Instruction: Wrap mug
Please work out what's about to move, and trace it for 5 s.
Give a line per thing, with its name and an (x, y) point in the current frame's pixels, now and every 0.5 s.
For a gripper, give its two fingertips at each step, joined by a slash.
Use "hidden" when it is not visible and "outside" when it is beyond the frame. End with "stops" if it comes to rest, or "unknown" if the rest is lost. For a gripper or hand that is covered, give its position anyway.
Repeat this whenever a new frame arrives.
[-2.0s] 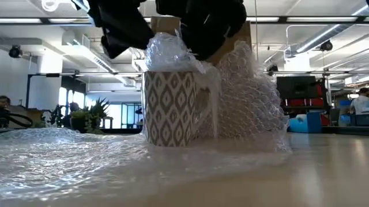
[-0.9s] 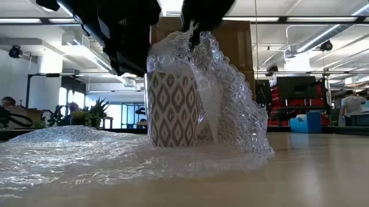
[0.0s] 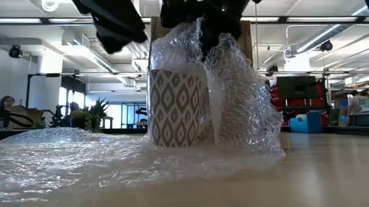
patterned mug: (176, 108) (176, 108) (179, 107) (181, 106) (174, 108) (172, 108) (170, 108) stops
bubble wrap sheet: (149, 131) (127, 139) (125, 134) (124, 129) (116, 134) (118, 131) (119, 118) (118, 109) (118, 112) (123, 115) (125, 116)
left gripper: (147, 39)/(142, 43) (174, 70)/(169, 72) (169, 62)/(165, 65) (165, 54)/(161, 58) (163, 69)/(158, 72) (160, 73)/(155, 76) (157, 66)/(152, 70) (155, 64)/(150, 67) (160, 65)/(155, 68) (157, 61)/(152, 64) (146, 72)/(141, 75)
right gripper: (200, 59)/(205, 60) (201, 66)/(208, 68) (195, 65)/(203, 67) (190, 64)/(198, 67) (185, 52)/(191, 55) (191, 63)/(198, 66) (186, 69)/(194, 71) (182, 74)/(190, 75) (180, 73)/(188, 75) (172, 64)/(179, 66) (157, 51)/(163, 53)

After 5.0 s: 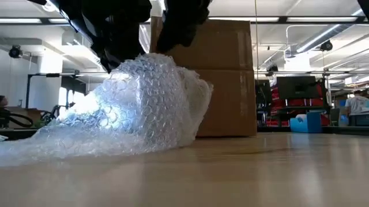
patterned mug: (169, 106) (162, 104) (166, 105) (179, 108) stops
bubble wrap sheet: (125, 116) (116, 118) (119, 116) (130, 114) (135, 115) (125, 110) (124, 108) (124, 108) (124, 108) (124, 108) (121, 106)
left gripper: (146, 72)/(141, 75) (135, 78)/(130, 81) (138, 72)/(133, 75) (148, 57)/(143, 61) (141, 37)/(137, 42) (130, 40)/(126, 45) (127, 42)/(123, 47) (111, 63)/(107, 66) (93, 77)/(83, 91) (79, 79)/(61, 112) (107, 60)/(101, 64)
right gripper: (157, 51)/(163, 53) (150, 60)/(158, 62) (153, 57)/(161, 59) (163, 51)/(169, 53) (162, 54)/(169, 56) (171, 70)/(180, 72) (170, 53)/(176, 57) (226, 49)/(230, 52) (256, 74)/(260, 77) (254, 99)/(258, 103) (247, 114)/(252, 118)

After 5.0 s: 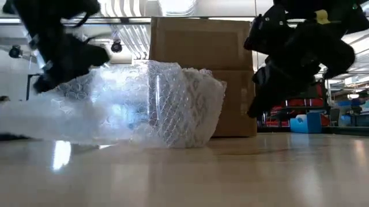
bubble wrap sheet: (121, 106) (137, 84) (133, 85) (133, 85) (129, 83) (129, 83) (137, 81) (166, 77) (174, 86) (176, 88) (183, 93)
left gripper: (107, 60)/(101, 64) (159, 38)/(153, 41) (172, 59)/(167, 62) (172, 60)/(167, 63) (183, 53)/(179, 59) (129, 51)/(121, 56) (116, 92)/(107, 98) (169, 42)/(156, 49) (176, 52)/(168, 59) (177, 52)/(169, 58) (175, 42)/(170, 47)
right gripper: (247, 114)/(252, 118) (227, 102)/(232, 106) (227, 97)/(231, 101) (187, 66)/(192, 70) (189, 68)/(194, 72) (189, 68)/(195, 72) (189, 68)/(194, 72) (190, 67)/(196, 71) (191, 61)/(197, 66) (188, 45)/(193, 49) (202, 70)/(210, 74)

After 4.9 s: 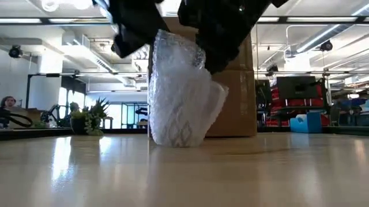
patterned mug: (180, 108) (179, 108) (179, 107) (179, 107) (179, 107) (178, 107) (176, 108) (175, 108) (172, 106) stops
bubble wrap sheet: (183, 92) (182, 96) (182, 100) (182, 101) (182, 102) (180, 103) (177, 99) (176, 95) (173, 93) (174, 94) (178, 97)
left gripper: (174, 40)/(168, 45) (183, 48)/(178, 54) (184, 60)/(178, 65) (181, 66)/(175, 71) (180, 66)/(174, 71) (179, 66)/(174, 71) (178, 67)/(171, 71) (177, 66)/(171, 71) (179, 60)/(171, 65) (180, 57)/(171, 61) (178, 57)/(170, 61)
right gripper: (203, 70)/(210, 74) (200, 69)/(207, 74) (196, 70)/(204, 75) (191, 59)/(197, 63) (204, 71)/(211, 75) (210, 82)/(220, 86) (211, 88)/(219, 92) (210, 90)/(217, 95) (211, 91)/(219, 97) (205, 78)/(220, 87) (193, 54)/(219, 69)

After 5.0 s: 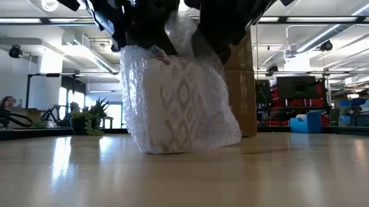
bubble wrap sheet: (178, 97) (175, 96) (175, 96) (174, 98) (173, 98) (169, 97) (166, 97) (165, 95) (167, 94) stops
left gripper: (178, 57)/(170, 61) (169, 28)/(164, 32) (166, 51)/(156, 55) (173, 54)/(159, 58) (174, 54)/(160, 58) (173, 53)/(159, 58) (172, 53)/(159, 59) (172, 45)/(166, 51) (175, 46)/(167, 52) (172, 53)/(160, 57) (142, 30)/(124, 38)
right gripper: (193, 54)/(219, 69) (190, 55)/(219, 70) (189, 55)/(219, 68) (204, 70)/(211, 73) (221, 87)/(226, 90) (197, 63)/(205, 68) (183, 52)/(192, 57) (189, 58)/(197, 62) (189, 56)/(197, 60) (181, 53)/(190, 58) (185, 55)/(194, 60)

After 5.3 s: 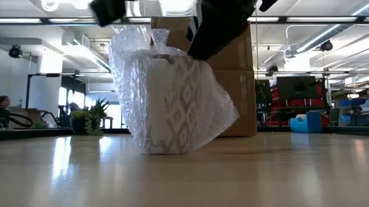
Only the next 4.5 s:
patterned mug: (176, 105) (181, 104) (186, 103) (187, 103) (193, 105) (193, 105) (198, 105) (203, 104) (206, 103) (210, 102)
bubble wrap sheet: (169, 95) (178, 94) (186, 92) (185, 93) (191, 98) (193, 99) (198, 100) (203, 101) (206, 101) (208, 101)
left gripper: (124, 16)/(103, 26) (138, 32)/(124, 40) (152, 48)/(145, 54) (157, 47)/(150, 52) (156, 72)/(149, 78) (169, 52)/(162, 58) (173, 56)/(166, 63) (173, 61)/(166, 68) (160, 72)/(154, 78) (146, 82)/(141, 88)
right gripper: (187, 56)/(197, 61) (190, 55)/(200, 60) (193, 53)/(204, 59) (201, 56)/(212, 62) (184, 48)/(194, 52) (192, 56)/(205, 61) (184, 52)/(194, 55) (179, 49)/(188, 52) (187, 56)/(200, 59) (195, 63)/(212, 66)

